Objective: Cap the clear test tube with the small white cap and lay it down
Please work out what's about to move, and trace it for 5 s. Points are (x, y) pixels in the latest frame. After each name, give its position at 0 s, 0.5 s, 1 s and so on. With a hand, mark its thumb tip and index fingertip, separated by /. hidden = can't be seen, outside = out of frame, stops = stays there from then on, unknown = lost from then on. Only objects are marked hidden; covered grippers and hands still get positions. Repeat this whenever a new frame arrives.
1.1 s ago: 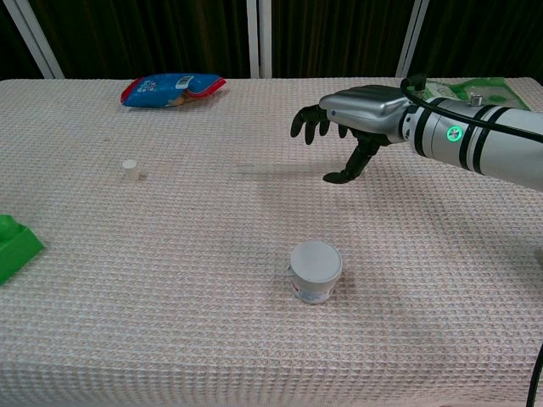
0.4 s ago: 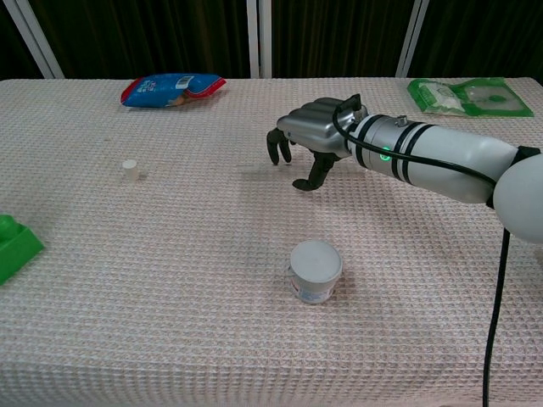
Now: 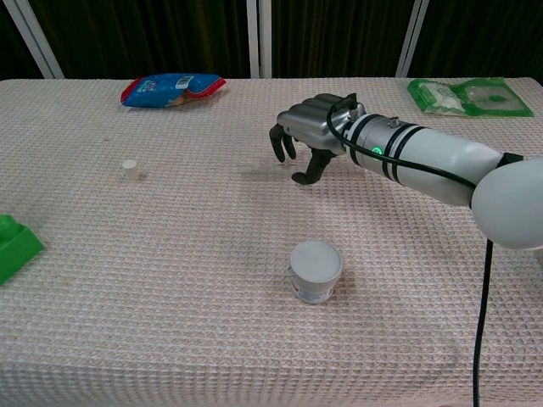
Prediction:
clear test tube: (294, 171) (294, 171) (294, 170) (322, 136) (405, 43) (406, 62) (405, 71) (406, 75) (406, 78) (360, 102) (306, 103)
small white cap: (131, 170) (131, 170) (131, 170) (131, 170) (131, 170) (131, 170) (131, 170) (130, 169) (130, 168) (133, 108) (158, 37)
left robot hand: outside outside outside outside (75, 155)/(98, 118) (119, 177)/(133, 157) (127, 176)/(138, 160) (129, 173)/(138, 159) (128, 171)/(135, 158) (129, 109)/(137, 95) (149, 38)/(159, 22)
right robot hand: (294, 177)/(282, 160) (293, 178)/(283, 165) (287, 175)/(281, 161) (311, 142)/(306, 127) (397, 47)/(400, 29) (397, 65)/(399, 49) (395, 73)/(394, 58) (395, 77)/(395, 61) (395, 81)/(395, 65) (352, 107)/(348, 90) (301, 110)/(297, 92)

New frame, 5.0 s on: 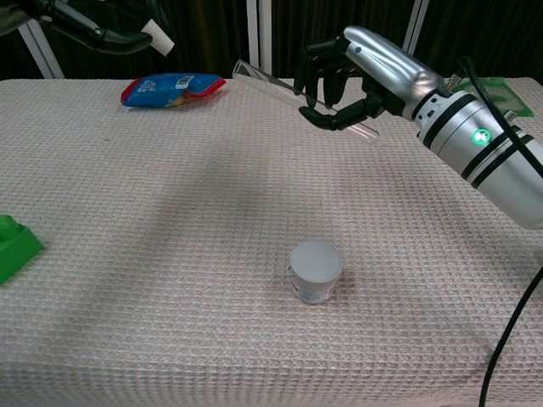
clear test tube: (306, 103) (282, 97) (266, 87) (262, 84) (258, 84) (255, 86) (249, 83) (266, 102) (267, 134) (273, 156) (278, 162)
small white cap: (158, 37) (172, 34) (178, 25) (180, 24) (179, 28) (179, 35) (175, 60) (196, 97) (201, 140) (209, 164) (215, 167)
left robot hand: (149, 38)/(159, 22) (164, 34)/(176, 20) (170, 25)/(182, 12) (172, 25)/(183, 11) (172, 30)/(182, 15) (174, 37)/(183, 21) (172, 19)/(187, 23) (133, 19)/(149, 18) (92, 52)/(107, 47) (81, 65)/(94, 61) (75, 64)/(88, 59)
right robot hand: (301, 110)/(297, 92) (279, 104)/(276, 86) (261, 94)/(260, 76) (258, 91)/(257, 72) (253, 90)/(253, 71) (246, 89)/(245, 72) (247, 90)/(247, 73) (263, 110)/(261, 94) (259, 141)/(257, 126) (263, 164)/(260, 150) (301, 160)/(285, 123)

